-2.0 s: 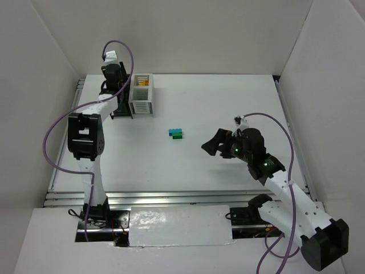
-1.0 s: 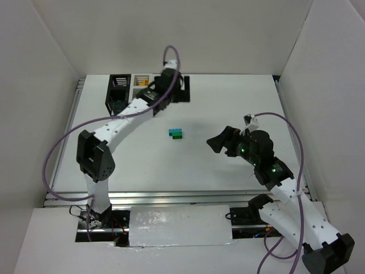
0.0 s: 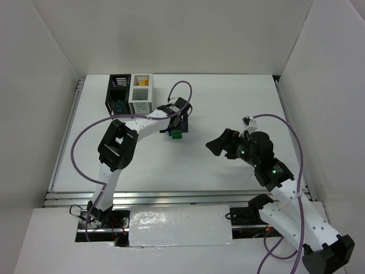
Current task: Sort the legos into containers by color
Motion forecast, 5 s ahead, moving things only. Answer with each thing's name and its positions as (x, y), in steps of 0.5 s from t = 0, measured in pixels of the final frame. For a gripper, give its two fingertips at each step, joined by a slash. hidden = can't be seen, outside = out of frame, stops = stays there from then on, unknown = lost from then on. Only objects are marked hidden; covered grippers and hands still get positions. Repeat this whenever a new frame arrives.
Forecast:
blue lego brick: (175, 132) (175, 132) (176, 133) hidden hidden hidden hidden hidden hidden hidden (120, 98)
green lego brick: (177, 135) (177, 135) (182, 135) (201, 127) hidden hidden (206, 140) (209, 143) (210, 145) stops
robot's left gripper: (166, 132)/(182, 131) (170, 133)/(181, 132) (171, 132)/(184, 130) (194, 125)/(208, 120) (197, 126)/(211, 120) (193, 124)/(207, 119) (164, 101)/(178, 96) (108, 80)/(119, 70) (104, 86)/(114, 77) (109, 94)/(119, 85) (108, 95)/(120, 84)
robot's right gripper: (207, 144)/(222, 145) (206, 143)/(221, 145) (203, 143)/(217, 145) (198, 133)/(210, 136) (204, 125)/(208, 127) (200, 130)/(204, 130) (203, 136)/(208, 136) (208, 142)/(213, 142) stops

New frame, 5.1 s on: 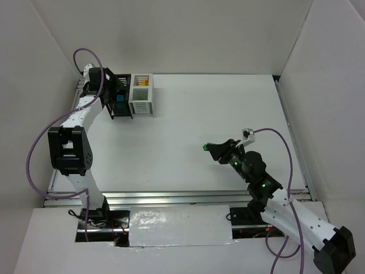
green lego brick: (209, 147) (203, 142) (202, 137) (205, 136) (206, 135) (205, 131) (163, 87) hidden (141, 95) (141, 98) (141, 99)
robot's left gripper: (108, 96)/(120, 84) (121, 83)/(134, 74) (183, 117)/(191, 120) (200, 131)/(201, 140) (205, 139)/(205, 145) (205, 136)/(206, 141) (159, 88)/(166, 88) (134, 96)/(140, 95) (133, 98)/(140, 96) (130, 97)/(145, 93) (110, 88)/(130, 81)
robot's right gripper: (208, 145)/(213, 145) (205, 145)/(210, 146) (205, 130)/(208, 129) (204, 137)/(205, 133) (204, 138)/(206, 133) (204, 138)/(208, 128) (224, 128)/(235, 126) (226, 131)/(239, 133) (225, 131)/(238, 133) (223, 131)/(236, 133) (227, 120)/(243, 123)

